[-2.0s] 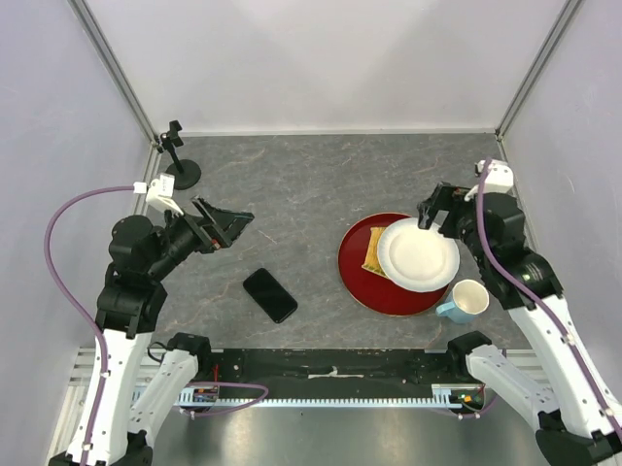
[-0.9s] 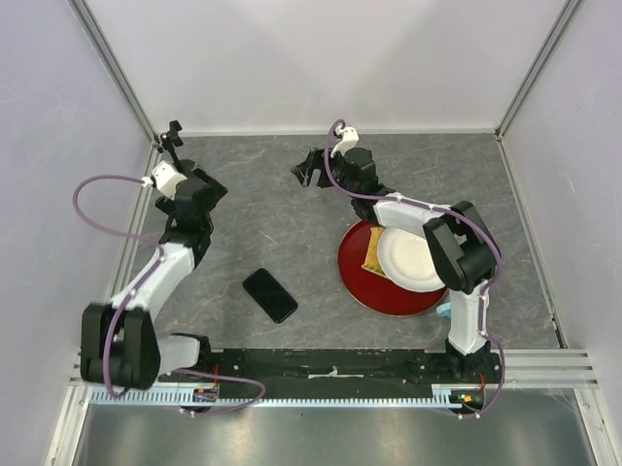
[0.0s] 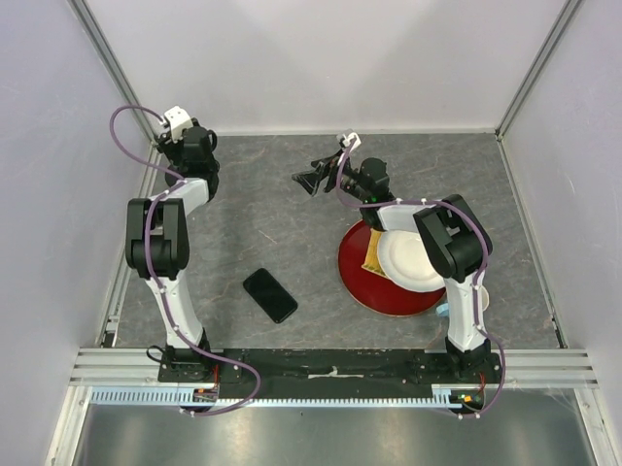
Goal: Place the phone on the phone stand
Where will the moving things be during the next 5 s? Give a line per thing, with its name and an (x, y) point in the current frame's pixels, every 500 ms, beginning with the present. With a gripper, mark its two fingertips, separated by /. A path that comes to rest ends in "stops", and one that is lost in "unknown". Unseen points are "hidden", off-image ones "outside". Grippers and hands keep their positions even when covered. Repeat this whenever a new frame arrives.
black phone stand: (179, 160) (178, 159) (180, 158) (224, 159) (270, 177) (293, 186) stops
robot's left gripper: (170, 148)/(188, 136) (170, 140)/(189, 131) (178, 137)/(185, 134) (224, 143)/(231, 141) (265, 161)/(272, 162) (291, 172)/(295, 175) (291, 179)/(300, 187) (283, 171)/(290, 177) (291, 173)/(295, 175) (286, 171)/(300, 180) (287, 169)/(297, 173)
robot's right gripper: (295, 176)/(312, 164) (293, 178)/(309, 165) (294, 180)/(311, 167) (297, 182)/(314, 169) (306, 184)/(323, 171) (310, 189)/(325, 177) (311, 179)/(328, 170) (307, 177)/(325, 170) (309, 174)/(325, 168) (309, 171)/(327, 164) (310, 172)/(329, 163)

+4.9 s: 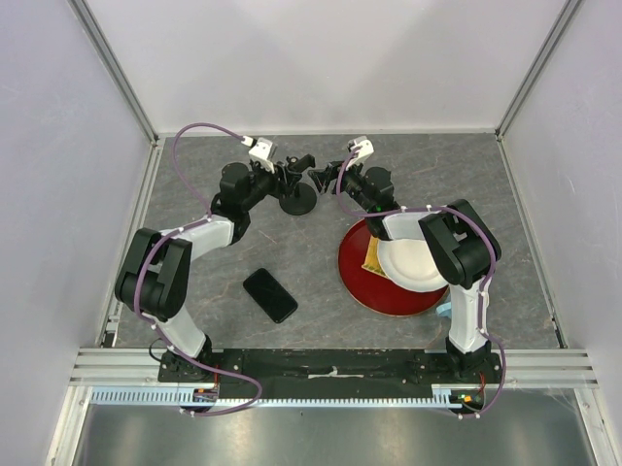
robot's left gripper: (288, 169)/(301, 174) (285, 169)/(291, 171) (285, 169)/(291, 171) (288, 168)/(293, 170) (286, 169)/(296, 173) (275, 177)/(289, 183) (233, 196)/(255, 185) (244, 279)/(265, 257) (250, 315)/(274, 293) (258, 309)/(278, 284) (261, 310)/(280, 284)
robot's right gripper: (310, 172)/(329, 163) (307, 175)/(326, 165) (305, 178)/(323, 167) (305, 178)/(323, 167) (306, 178)/(324, 168) (306, 179)/(325, 168) (313, 175)/(334, 164) (320, 176)/(343, 164) (322, 177)/(345, 165) (330, 175)/(352, 164) (332, 172)/(353, 161)

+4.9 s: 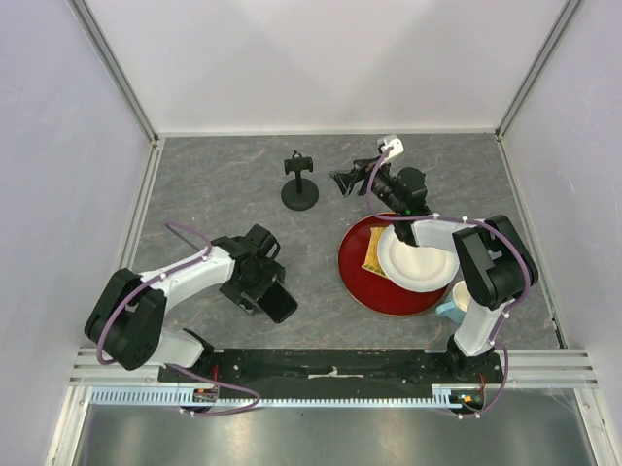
black smartphone: (270, 295) (269, 297) (268, 296) (269, 288) (282, 237) (260, 219) (246, 231) (238, 259) (232, 277) stops
robot's left gripper: (261, 309)/(280, 284) (261, 311)/(280, 288) (262, 310)/(279, 288) (266, 298)/(281, 276) (273, 243)/(294, 234) (244, 226)/(271, 224) (239, 215)/(239, 215) (215, 252)/(242, 240) (211, 243)/(239, 249) (228, 255)/(250, 266) (227, 258)/(249, 269)
robot's right gripper: (332, 172)/(354, 162) (332, 171)/(353, 160) (333, 171)/(353, 161) (334, 170)/(354, 159) (327, 177)/(346, 164) (288, 178)/(303, 163) (268, 183)/(284, 174) (282, 180)/(302, 170) (291, 186)/(307, 171) (295, 181)/(309, 164) (295, 182)/(307, 164)

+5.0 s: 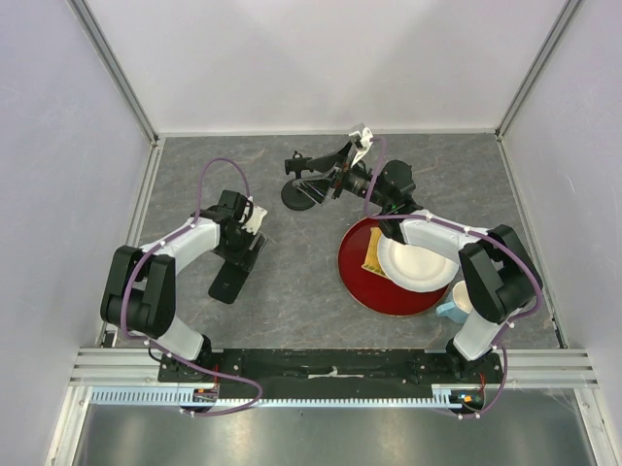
black smartphone: (232, 277) (232, 277) (232, 277) (245, 272) (260, 262) (264, 263) (265, 262) (267, 263) (268, 263) (266, 258) (283, 217)
robot's left gripper: (227, 258)/(249, 269) (227, 259)/(252, 271) (232, 261)/(249, 269) (240, 258)/(260, 264) (254, 245)/(276, 248) (253, 248)/(275, 251) (255, 247)/(277, 250) (257, 249)/(279, 252) (257, 249)/(279, 253) (252, 246)/(278, 250) (256, 236)/(284, 248)
robot's right gripper: (295, 182)/(307, 163) (295, 182)/(307, 163) (296, 184)/(307, 165) (298, 181)/(310, 163) (301, 179)/(314, 161) (306, 164)/(324, 160) (292, 196)/(306, 193) (265, 227)/(277, 221) (265, 247)/(273, 242) (265, 242)/(266, 242) (291, 203)/(292, 204)

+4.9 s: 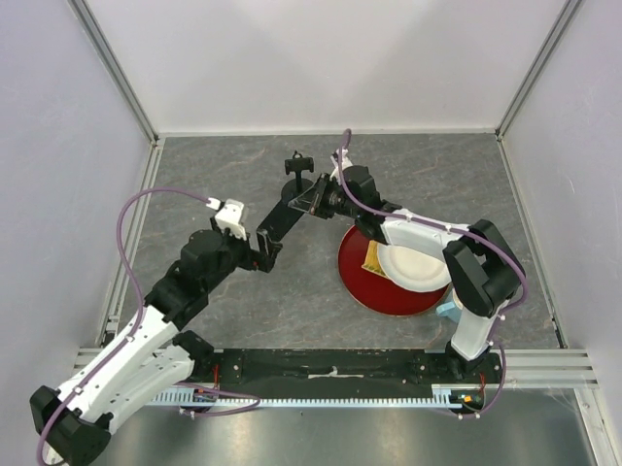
black smartphone: (283, 217) (282, 212) (281, 210) (282, 212) (271, 219) (279, 233) (289, 236) (288, 228) (281, 212) (273, 198) (273, 196)
robot's left gripper: (252, 234)/(280, 244) (272, 221)/(290, 244) (274, 211)/(282, 223) (275, 211)/(276, 212) (264, 228)/(265, 229) (281, 248)/(282, 249) (292, 246)/(292, 247) (291, 241)/(292, 241) (285, 219)/(286, 219) (284, 205)/(285, 206) (285, 203)/(285, 204)
robot's right gripper: (292, 205)/(293, 205) (298, 203)/(298, 204) (300, 200)/(301, 201) (302, 198)/(303, 203) (318, 168)/(324, 179) (316, 213)/(310, 197) (311, 234)/(304, 225) (309, 225)/(303, 219) (305, 224)/(300, 219) (293, 233)/(287, 228) (287, 232)/(283, 228)

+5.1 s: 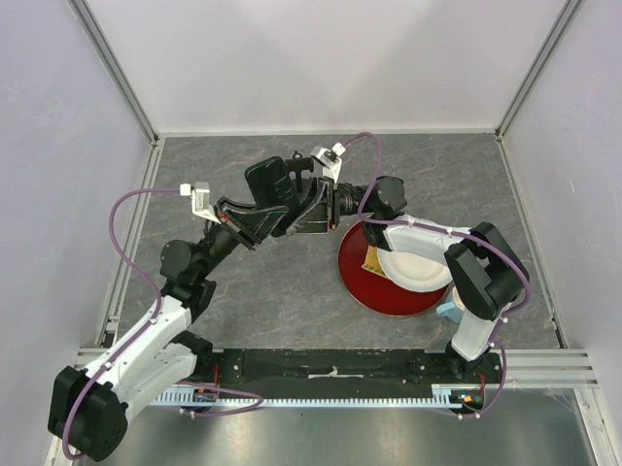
black smartphone: (273, 196) (272, 197) (275, 199) (278, 205) (281, 210) (282, 212) (282, 212) (278, 206) (258, 184) (271, 156) (274, 159)
robot's left gripper: (285, 204)/(285, 205) (285, 205)/(285, 206) (261, 190)/(275, 200) (267, 178)/(281, 190) (279, 181)/(286, 189) (281, 189)/(283, 193) (281, 191)/(282, 192) (273, 185)/(275, 186) (246, 168)/(248, 168) (261, 137)/(263, 138) (268, 146)/(271, 146)
robot's right gripper: (286, 231)/(281, 226) (282, 224)/(281, 222) (283, 225)/(282, 222) (285, 230)/(284, 228) (288, 235)/(287, 233) (289, 237)/(287, 234) (289, 237)/(288, 235) (292, 235)/(285, 216) (313, 180)/(337, 170) (328, 171)/(339, 168) (308, 173)/(323, 168)

